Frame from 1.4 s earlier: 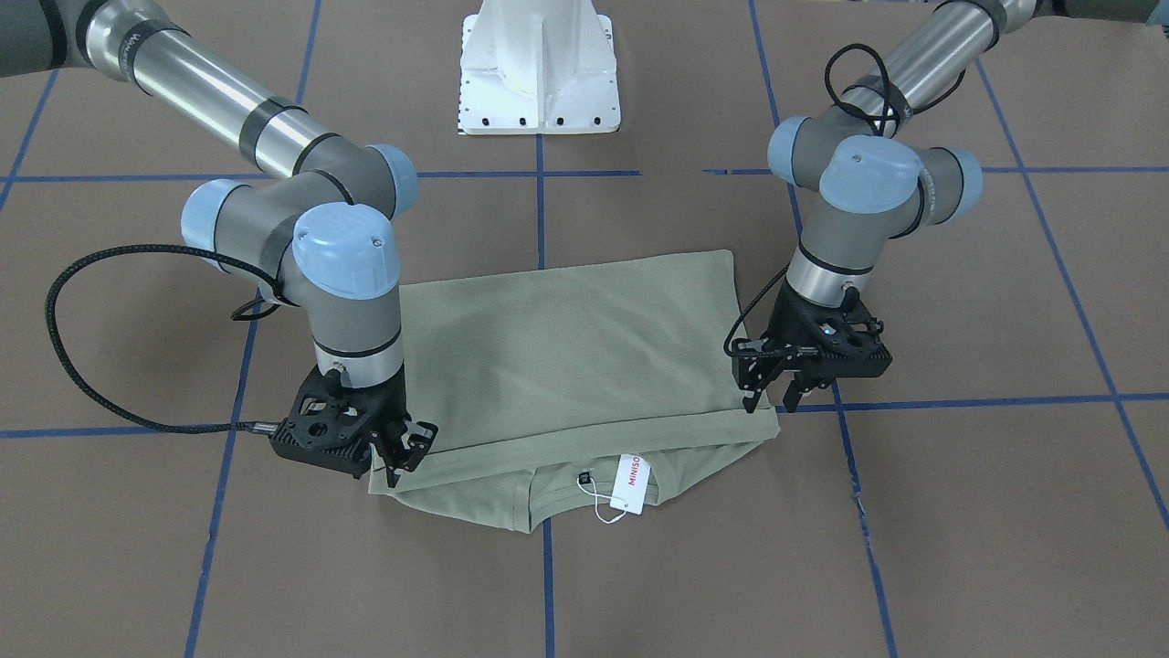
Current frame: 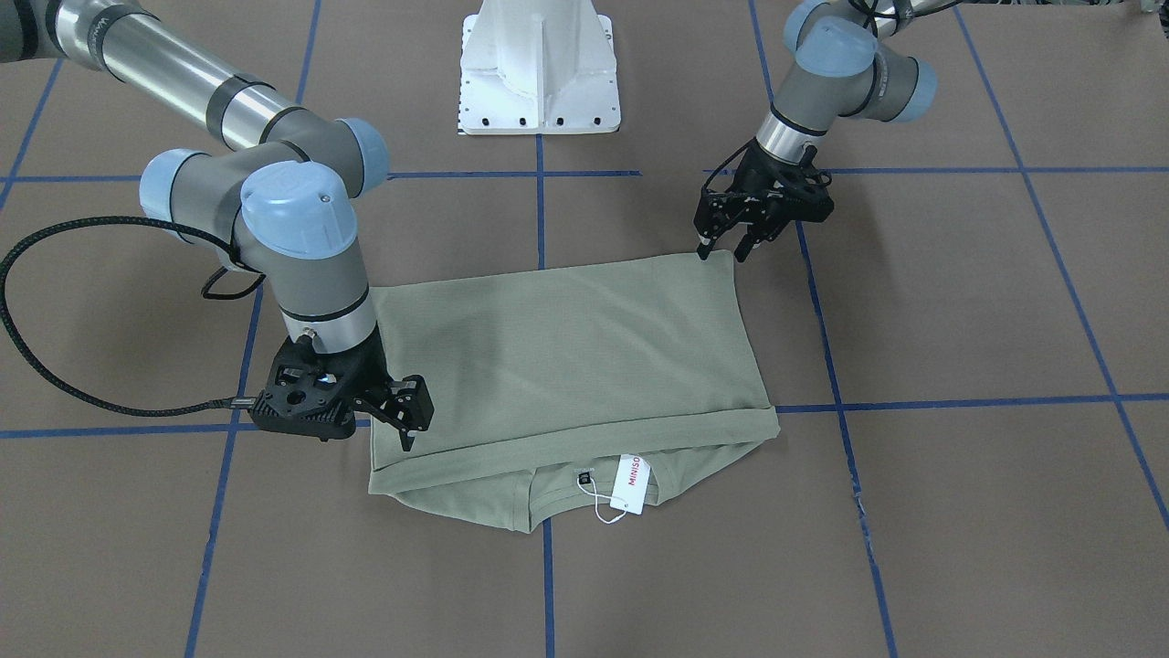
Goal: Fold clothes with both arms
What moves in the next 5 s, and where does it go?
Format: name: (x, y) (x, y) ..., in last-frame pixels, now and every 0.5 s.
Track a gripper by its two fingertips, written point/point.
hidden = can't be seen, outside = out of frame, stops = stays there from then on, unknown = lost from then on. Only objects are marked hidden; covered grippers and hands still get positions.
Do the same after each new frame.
olive green shirt: (563, 382) (571, 384) (580, 386) (603, 401) (641, 428) (679, 456) (703, 473) stops
robot's left gripper: (738, 260)/(701, 257) (725, 264)/(704, 264) (726, 270)/(724, 270) (806, 341)/(804, 341) (884, 495)/(882, 496) (922, 576)/(912, 577) (914, 527)/(853, 522) (898, 499)/(828, 490) stops
robot's right gripper: (407, 447)/(332, 438) (407, 446)/(332, 438) (407, 446)/(332, 437) (409, 444)/(334, 434) (418, 436)/(343, 428) (446, 419)/(373, 413) (527, 421)/(459, 416) (551, 424)/(499, 421) (543, 421)/(499, 418) (539, 422)/(502, 419) (527, 420)/(523, 420)

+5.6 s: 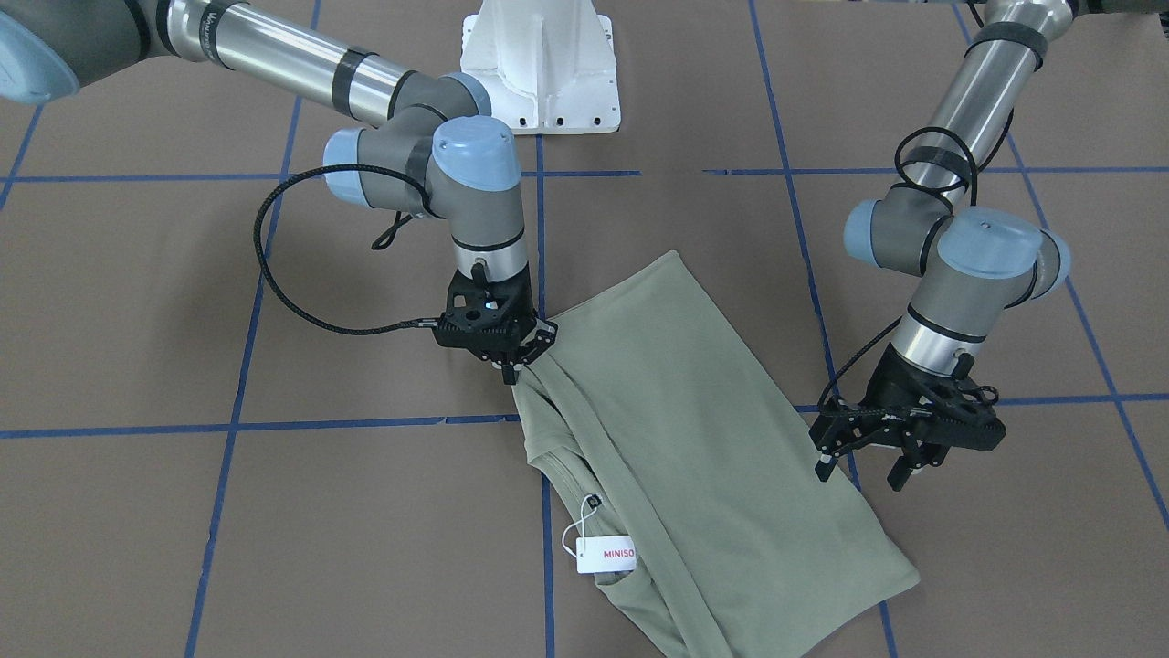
olive green shirt: (701, 468) (610, 400) (585, 376) (577, 367) stops
robot's left gripper: (889, 488)/(821, 478) (887, 486)/(820, 476) (885, 486)/(817, 474) (871, 476)/(805, 463) stops
robot's right gripper: (517, 388)/(516, 388) (477, 263)/(476, 263) (467, 209)/(462, 209) (509, 229)/(450, 233) (531, 244)/(470, 249) (517, 250)/(472, 254) (508, 251)/(476, 254) (511, 250)/(481, 253) (508, 251)/(486, 253) (498, 252)/(498, 252) (470, 253)/(470, 253)

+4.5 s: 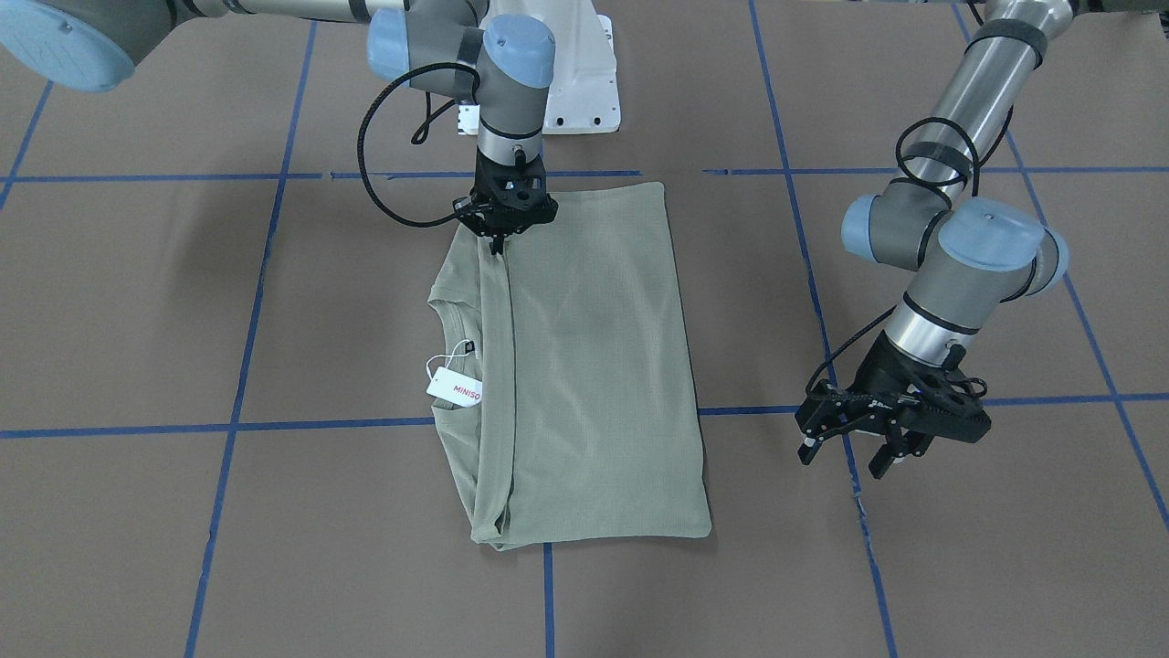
robot's left gripper: (870, 475)/(804, 461) (870, 475)/(804, 461) (870, 475)/(804, 461) (871, 475)/(805, 461) (873, 474)/(807, 461) (875, 473)/(809, 460) (876, 473)/(810, 460) (876, 473)/(810, 459) (876, 473)/(810, 459) (875, 472)/(809, 459) (849, 433)/(788, 419)
robot's right gripper: (498, 252)/(498, 252) (470, 253)/(470, 253) (421, 246)/(420, 246) (444, 242)/(412, 243) (487, 226)/(427, 233) (476, 233)/(444, 237) (469, 232)/(468, 232) (464, 228)/(464, 228) (421, 227)/(421, 227) (431, 226)/(414, 226) (478, 218)/(422, 224)

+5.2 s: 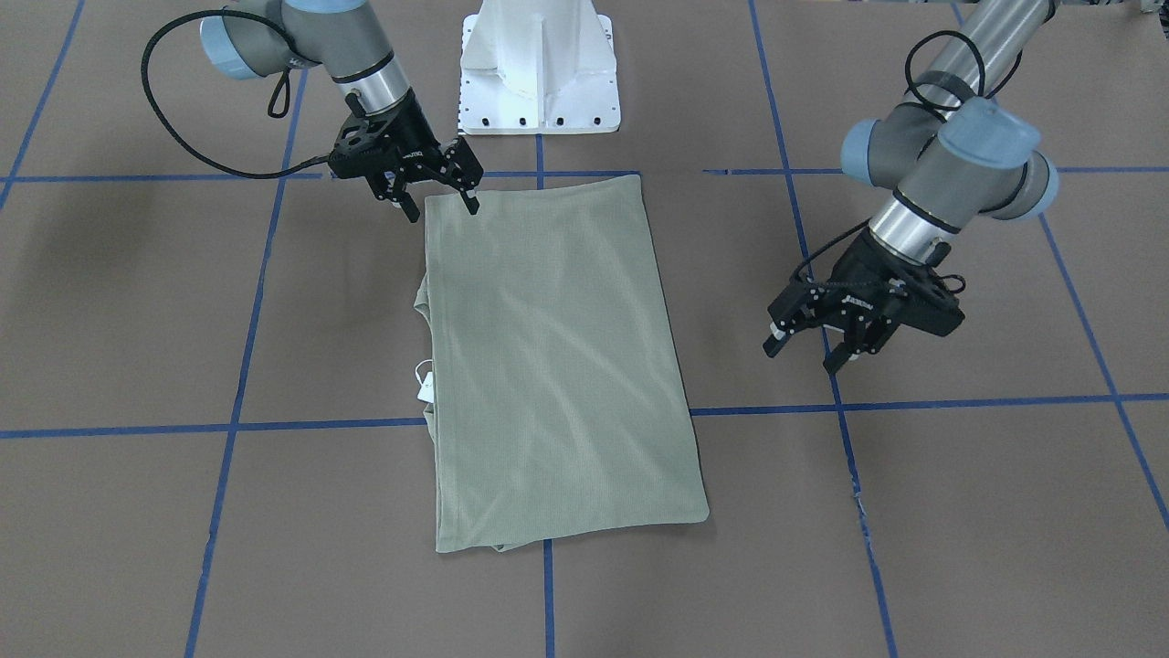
robot's left gripper: (825, 374)/(769, 358) (752, 226)/(706, 212) (687, 191)/(657, 191) (654, 194)/(627, 195) (648, 187)/(621, 189) (644, 187)/(616, 189) (632, 188)/(608, 190) (619, 193)/(616, 193) stops
robot's right gripper: (477, 215)/(422, 222) (442, 216)/(394, 222) (435, 223)/(390, 227) (433, 225)/(388, 229) (433, 226)/(388, 229) (434, 225)/(389, 229) (435, 225)/(390, 229) (441, 226)/(397, 228) (487, 216)/(444, 206) stops

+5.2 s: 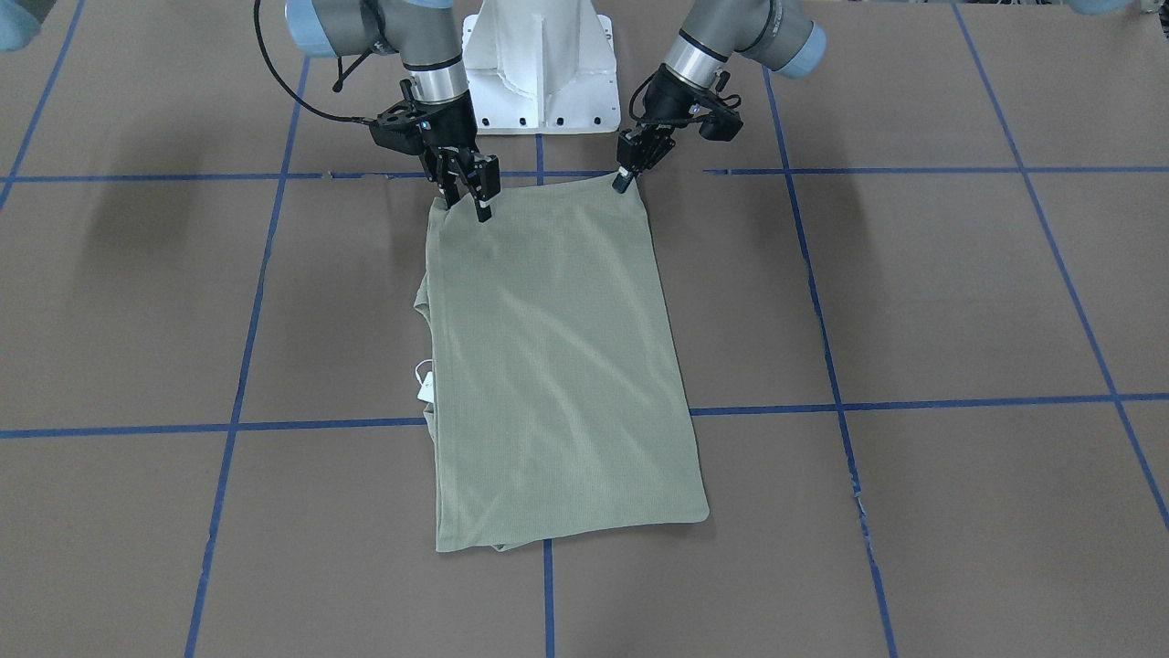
olive green shirt: (555, 367) (555, 338) (554, 308) (557, 269) (563, 246) (564, 272) (566, 297) (566, 310) (566, 312) (564, 317) (563, 322)
robot's left gripper: (620, 192)/(619, 192) (620, 192)/(618, 192) (624, 163)/(623, 163) (636, 50)/(634, 49) (635, 106)/(633, 105) (639, 218)/(637, 218) (679, 285)/(677, 285) (670, 323)/(668, 323) (667, 332)/(665, 332) (693, 333)/(656, 334) (725, 328)/(662, 325)
robot's right gripper: (490, 221)/(454, 209) (481, 221)/(477, 219) (485, 198)/(482, 197) (470, 109)/(467, 108) (479, 156)/(476, 155) (491, 233)/(487, 232) (495, 272)/(491, 271) (506, 312)/(502, 311) (504, 338)/(498, 336) (506, 357)/(471, 343) (541, 326)/(483, 309)

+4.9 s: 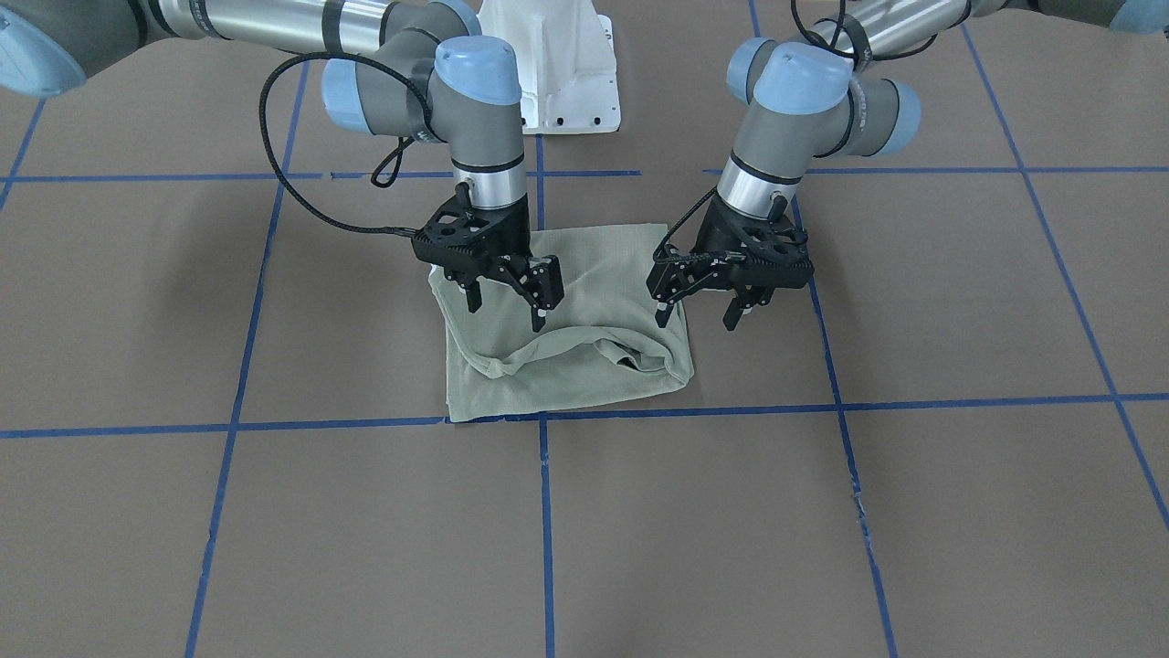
robot's left gripper: (724, 328)/(661, 325) (727, 328)/(664, 324) (727, 328)/(664, 325) (727, 328)/(664, 325) (728, 329)/(665, 325) (729, 329)/(666, 326) (732, 329)/(670, 326) (730, 329)/(668, 327) (707, 354)/(658, 359) (691, 387)/(663, 393) (692, 394)/(668, 399)
robot's right gripper: (537, 332)/(478, 314) (551, 328)/(491, 313) (535, 367)/(478, 348) (530, 376)/(482, 359) (526, 378)/(507, 371) (503, 383)/(503, 383) (474, 396)/(474, 396) (474, 404)/(464, 400) (497, 396)/(445, 381) (501, 389)/(434, 370) (499, 390)/(431, 371)

